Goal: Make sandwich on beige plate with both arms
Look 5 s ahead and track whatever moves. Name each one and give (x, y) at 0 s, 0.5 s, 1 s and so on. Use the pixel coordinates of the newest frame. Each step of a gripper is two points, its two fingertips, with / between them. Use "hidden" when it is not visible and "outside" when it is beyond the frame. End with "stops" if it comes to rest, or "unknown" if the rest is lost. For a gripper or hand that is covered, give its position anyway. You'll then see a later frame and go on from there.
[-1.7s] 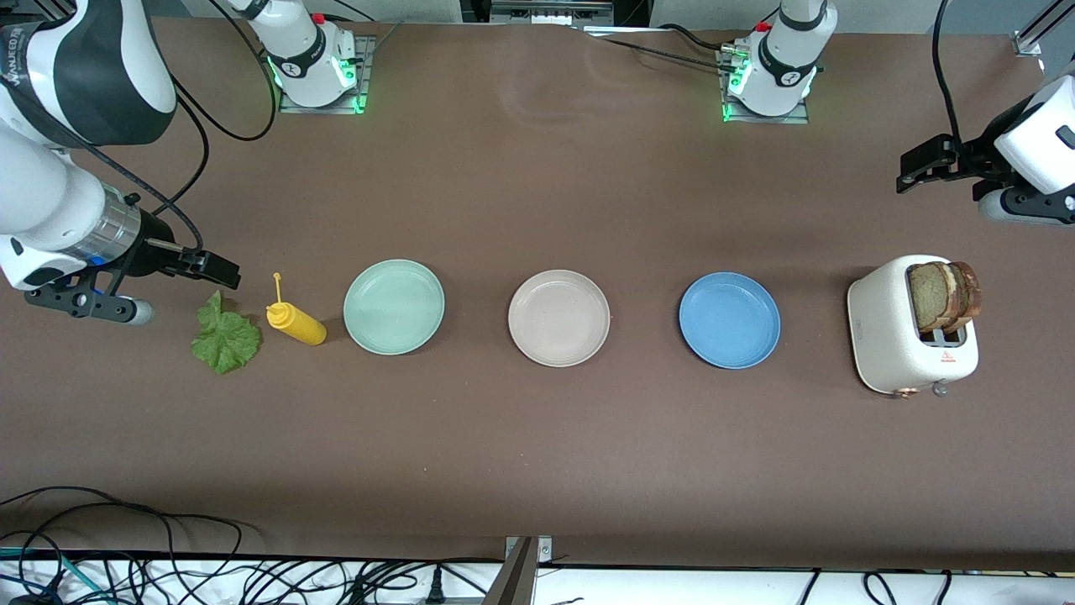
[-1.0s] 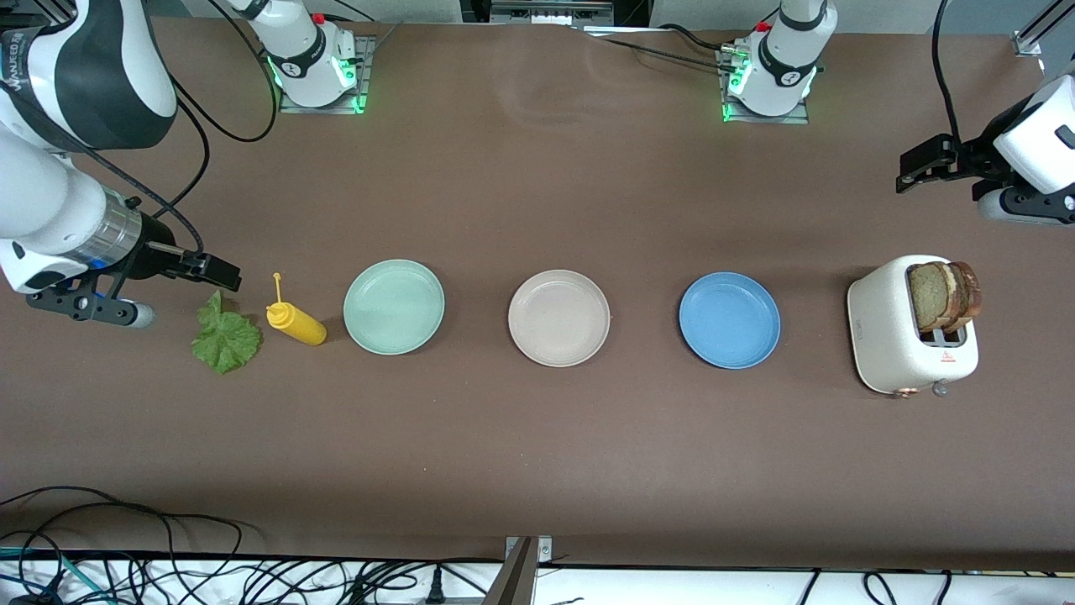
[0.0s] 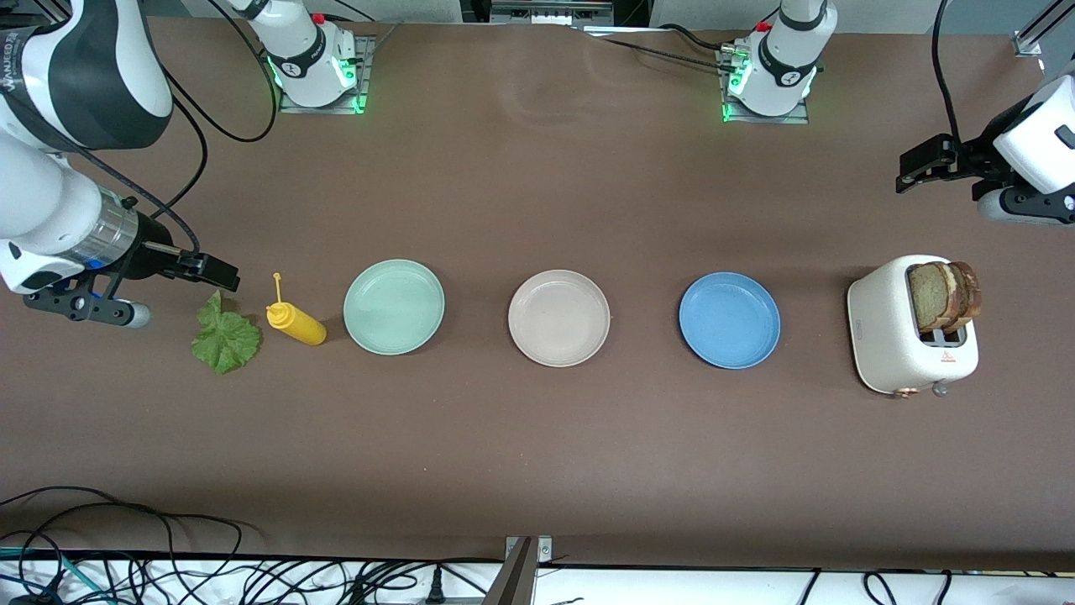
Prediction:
robot's left gripper: (901, 185)/(971, 192) (900, 185)/(970, 192) (895, 184)/(965, 192) (894, 184)/(964, 192) (894, 184)/(964, 192) (894, 184)/(964, 192) (894, 184)/(965, 192) (902, 208)/(971, 213) (912, 271)/(971, 272) (906, 276)/(960, 278) (904, 281)/(952, 283)

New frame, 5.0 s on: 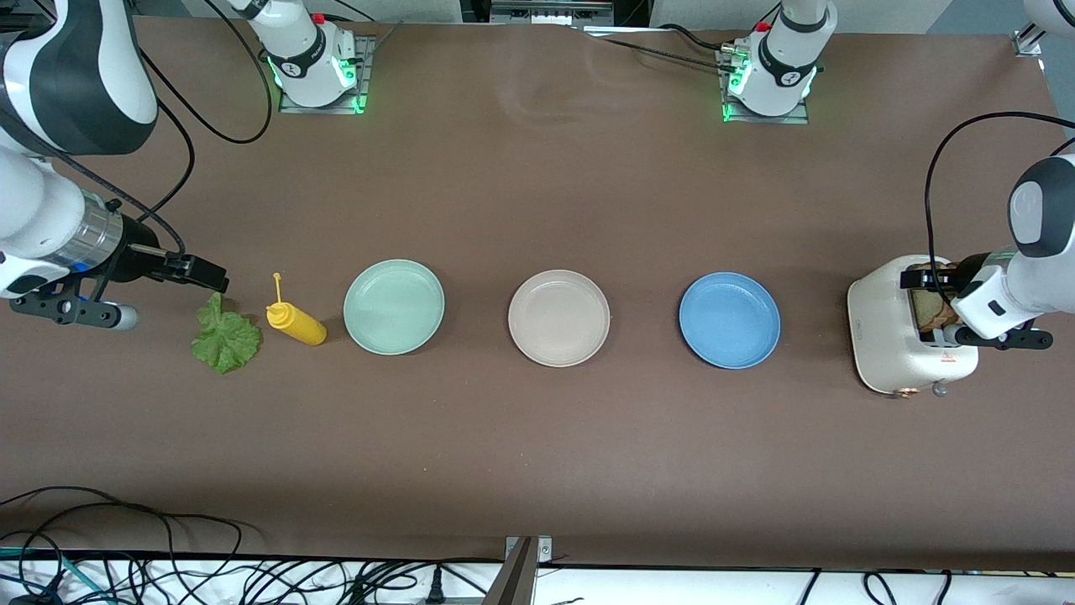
bread slice: (929, 299) (928, 299) (929, 294) (937, 273) (874, 262) (746, 258) (640, 271) (586, 290) (565, 298) (557, 307) (558, 315)
robot's left gripper: (904, 282)/(951, 284) (913, 282)/(943, 283) (929, 282)/(936, 282) (965, 252)/(971, 253) (903, 227)/(910, 229) (755, 221)/(760, 223) (660, 247)/(664, 249) (602, 277)/(604, 279) (587, 291)/(588, 293) (569, 288)/(576, 298) (587, 292)/(605, 319)

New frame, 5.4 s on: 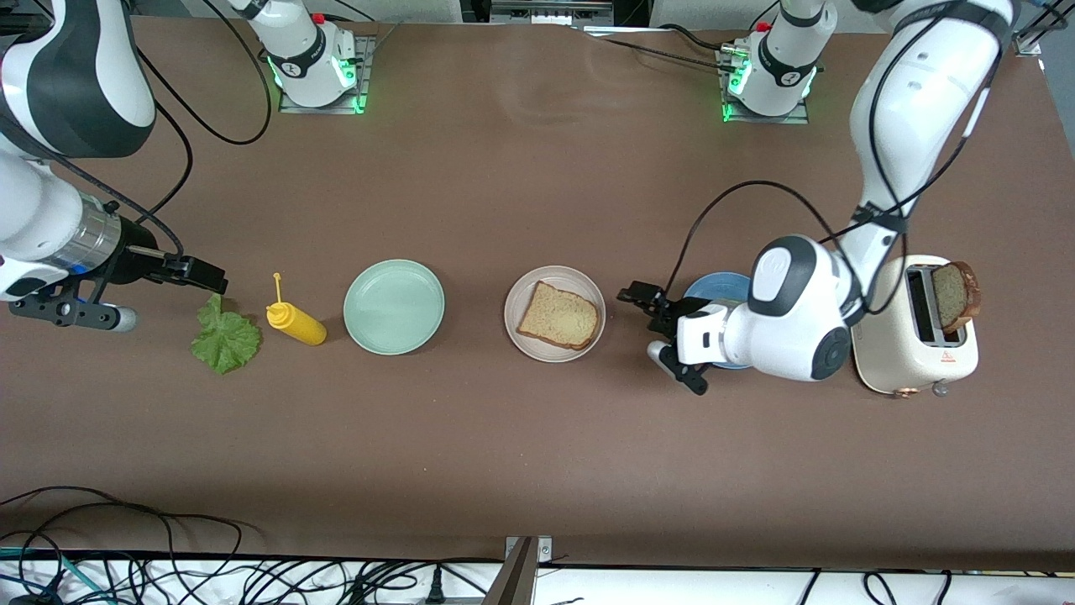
green lettuce leaf: (225, 338) (225, 338) (225, 338) (225, 338) (225, 338) (224, 337) (222, 335) (214, 331) (205, 327) (245, 314) (348, 299)
robot's left gripper: (620, 294)/(647, 322) (689, 278)/(732, 308) (785, 209)/(845, 237) (850, 200)/(918, 218) (862, 175)/(935, 191) (865, 150)/(937, 165) stops
robot's right gripper: (164, 278)/(220, 287) (175, 280)/(231, 289) (181, 296)/(237, 304) (156, 321)/(211, 327) (166, 334)/(214, 337) (192, 327)/(236, 330) (207, 330)/(239, 332) (219, 332)/(226, 333) (197, 339)/(204, 339) (212, 313)/(219, 312) (361, 286)/(367, 287)

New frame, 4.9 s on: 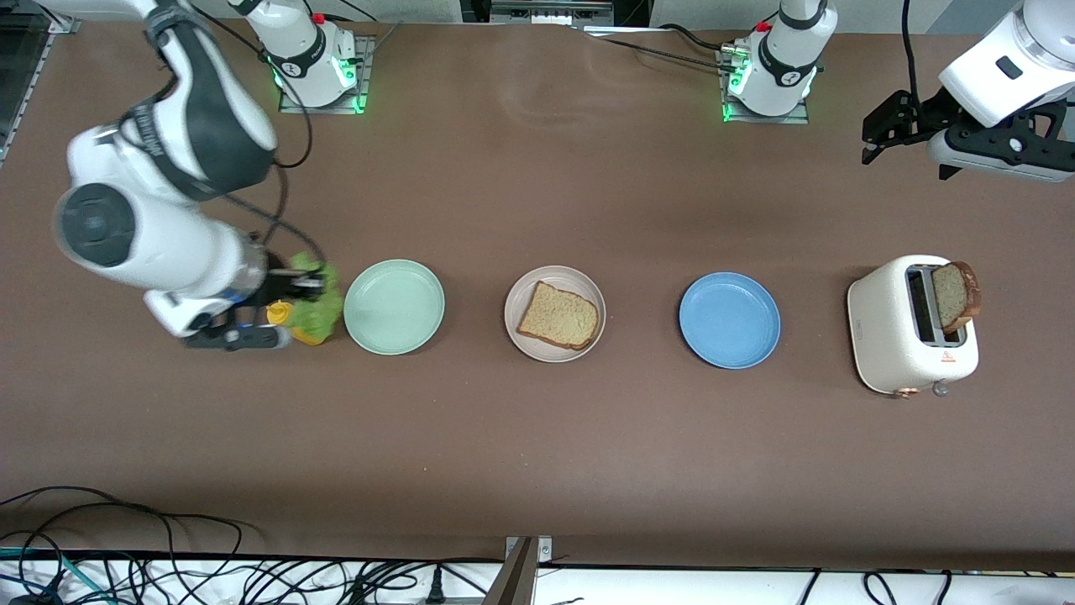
green lettuce leaf: (314, 297) (430, 303) (547, 308) (563, 311) (567, 309) (570, 315) (573, 322) stops
robot's right gripper: (315, 293)/(321, 293) (463, 286)/(468, 287) (554, 302)/(559, 304) (558, 306)/(562, 308) (562, 303)/(569, 307) (545, 303)/(577, 318) (505, 307)/(542, 328) (376, 297)/(424, 308) (225, 300)/(284, 299) (155, 274)/(222, 275) (168, 288)/(227, 278)

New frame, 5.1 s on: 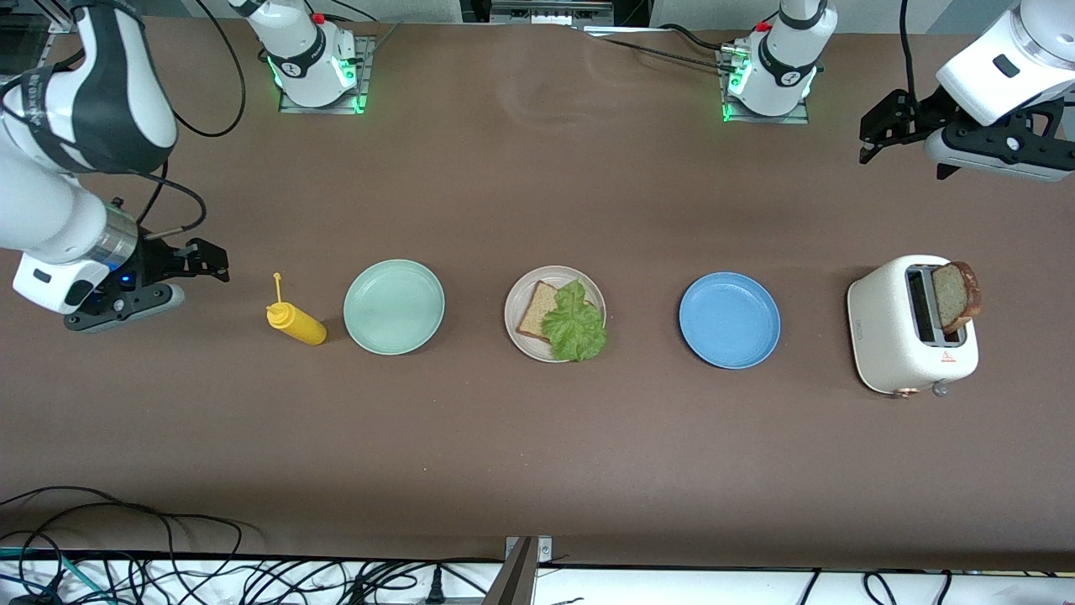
yellow mustard bottle: (296, 321) (296, 321) (296, 321) (296, 321) (296, 321) (296, 321) (300, 325) (324, 334) (394, 324) (469, 310) (473, 317)
robot's right gripper: (166, 295)/(222, 277) (193, 321)/(227, 282) (231, 331)/(249, 288) (259, 342)/(273, 299) (275, 344)/(287, 301) (299, 343)/(308, 299) (312, 336)/(317, 314) (323, 352)/(326, 336) (404, 328)/(407, 318) (454, 318)/(457, 310) (449, 329)/(450, 322)

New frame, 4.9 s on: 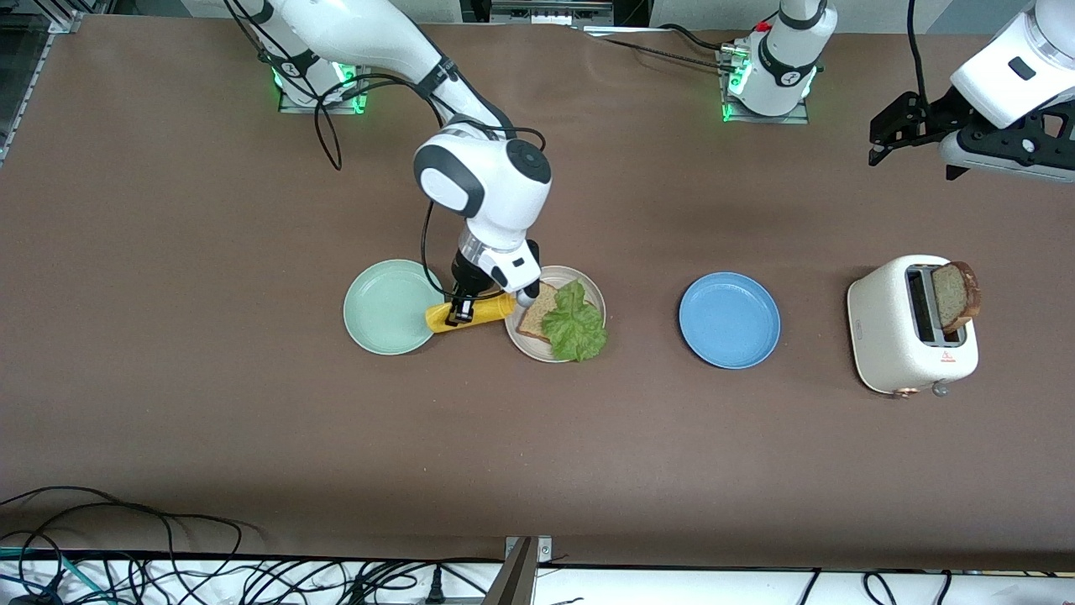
yellow mustard bottle: (472, 313) (475, 326) (474, 333) (442, 334) (394, 339) (275, 335) (228, 310) (232, 301) (241, 301) stops
robot's left gripper: (874, 159)/(945, 172) (874, 159)/(946, 172) (875, 159)/(946, 172) (882, 161)/(953, 173) (876, 178)/(945, 189) (894, 197)/(962, 204) (943, 227)/(1007, 224) (949, 284)/(1006, 284) (936, 283)/(981, 282) (952, 280)/(960, 280) (968, 254)/(974, 254)
robot's right gripper: (450, 323)/(450, 316) (456, 340)/(455, 333) (456, 347)/(454, 340) (447, 341)/(448, 333) (345, 344)/(350, 333) (274, 337)/(276, 327) (237, 315)/(237, 305) (247, 307)/(247, 298) (258, 306)/(258, 297) (260, 310)/(259, 296) (255, 326)/(251, 283)

